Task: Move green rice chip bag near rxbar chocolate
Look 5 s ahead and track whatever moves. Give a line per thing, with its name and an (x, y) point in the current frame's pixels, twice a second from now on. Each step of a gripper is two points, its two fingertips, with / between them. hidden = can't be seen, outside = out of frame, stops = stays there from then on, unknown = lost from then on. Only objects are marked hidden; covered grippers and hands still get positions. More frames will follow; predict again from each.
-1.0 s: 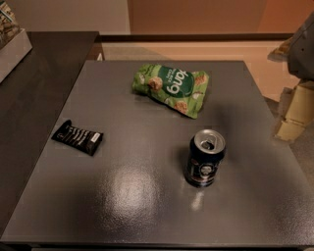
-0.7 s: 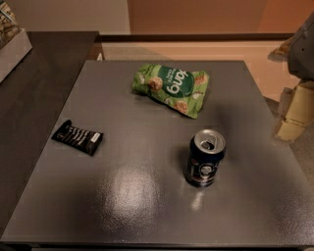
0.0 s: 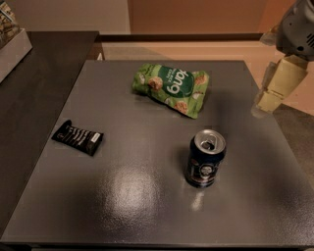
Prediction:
robot gripper with beige fingers: (258, 114)/(263, 40) (241, 92)/(253, 27) (220, 77)/(235, 21) (199, 78)/(215, 26) (184, 84)/(199, 34) (172, 90)/(187, 42) (165, 93)/(179, 47) (165, 98)/(179, 53) (167, 101)/(181, 58) (170, 97)/(177, 73) (169, 93)/(174, 76)

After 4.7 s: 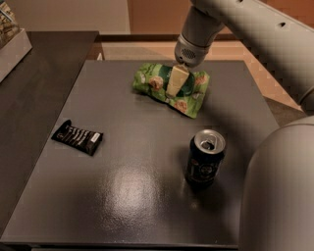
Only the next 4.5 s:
green rice chip bag: (173, 88) (169, 83) (164, 79) (149, 76) (134, 79) (121, 85) (116, 93) (111, 99) (117, 104) (124, 108)
robot gripper with beige fingers: (170, 96)/(176, 78) (168, 91)/(173, 75) (165, 86)/(170, 72) (154, 85)/(157, 69) (143, 88)/(145, 71) (132, 93)/(133, 75) (127, 99)/(126, 81) (122, 103)/(121, 85) (123, 108)/(111, 76) (126, 112)/(104, 66)

